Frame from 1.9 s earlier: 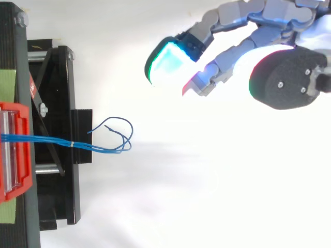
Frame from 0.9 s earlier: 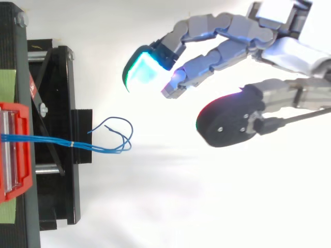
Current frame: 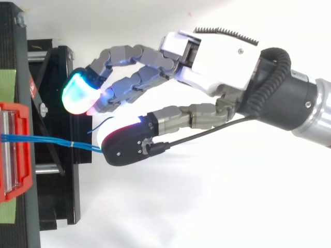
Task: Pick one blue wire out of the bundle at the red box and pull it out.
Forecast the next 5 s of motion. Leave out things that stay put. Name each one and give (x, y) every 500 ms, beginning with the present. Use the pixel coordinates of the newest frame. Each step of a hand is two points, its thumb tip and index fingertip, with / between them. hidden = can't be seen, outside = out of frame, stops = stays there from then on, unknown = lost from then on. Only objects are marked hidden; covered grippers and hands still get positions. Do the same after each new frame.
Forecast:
robot hand with glowing fingertips: (100, 144)/(74, 112) (95, 173)/(67, 139) (90, 195)/(64, 158) (86, 192)/(66, 162) (83, 190)/(64, 162) (79, 177)/(62, 155) (76, 164)/(59, 148) (71, 157)/(57, 150) (69, 154)/(55, 154) (70, 171)/(59, 161) (70, 172)/(61, 162)

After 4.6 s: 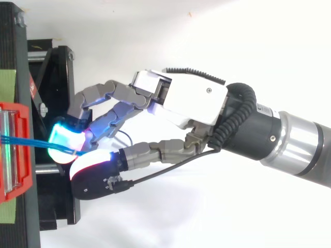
blue wire with yellow tag: (71, 147) (73, 146) (74, 145) (75, 143) (75, 144) (76, 144) (79, 141) (82, 138) (84, 135) (86, 133) (87, 132)
bundle of blue wires: (70, 149) (71, 148) (72, 146) (73, 145) (74, 146) (75, 146) (78, 143) (81, 140) (83, 137) (84, 135) (85, 135)
robot hand with glowing fingertips: (71, 175)/(61, 162) (70, 171)/(61, 162) (69, 167)/(62, 161) (69, 163)/(63, 161) (73, 164)/(69, 161) (76, 164)/(75, 160) (76, 162)/(75, 157) (76, 161)/(75, 153) (76, 159)/(76, 151) (74, 156)/(77, 150) (74, 154)/(76, 149)

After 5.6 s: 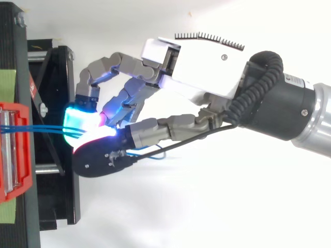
robot hand with glowing fingertips: (73, 152)/(75, 147) (72, 148)/(77, 147) (72, 145)/(78, 145) (73, 154)/(79, 144) (74, 148)/(79, 145) (78, 152)/(77, 145) (81, 157)/(76, 144) (76, 151)/(78, 146) (79, 156)/(78, 147) (82, 161)/(78, 147) (75, 152)/(79, 147)

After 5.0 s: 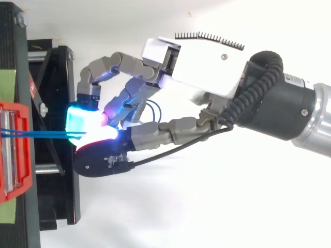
blue wire with yellow tag: (87, 132) (87, 137) (90, 139) (89, 135) (89, 137) (89, 139) (89, 138) (89, 138) (89, 138) (89, 137) (89, 135)
bundle of blue wires: (85, 135) (85, 142) (87, 144) (87, 141) (86, 143) (87, 145) (87, 145) (87, 145) (86, 146) (86, 144) (86, 142)
robot hand with glowing fingertips: (75, 152)/(79, 147) (82, 167)/(76, 147) (77, 165)/(77, 149) (75, 158)/(80, 149) (78, 162)/(80, 149) (76, 162)/(76, 148) (73, 158)/(77, 149) (70, 154)/(78, 149) (78, 162)/(77, 149) (76, 159)/(77, 148) (76, 156)/(77, 147)

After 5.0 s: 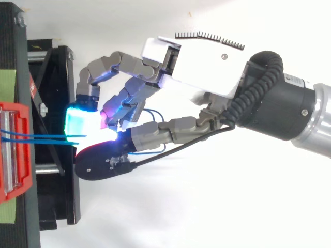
blue wire with yellow tag: (89, 135) (88, 135) (88, 135) (87, 136) (87, 136) (87, 136) (87, 136) (90, 147) (102, 137) (105, 134) (106, 134)
bundle of blue wires: (86, 142) (86, 142) (84, 143) (82, 145) (82, 145) (81, 146) (80, 147) (81, 154) (80, 145) (79, 142) (79, 142)
robot hand with glowing fingertips: (76, 156)/(77, 147) (75, 154)/(77, 146) (78, 158)/(77, 147) (77, 157)/(77, 147) (73, 153)/(77, 147) (72, 150)/(79, 148) (72, 149)/(81, 149) (82, 160)/(92, 162) (119, 150)/(125, 151) (128, 146)/(133, 148) (129, 147)/(133, 147)

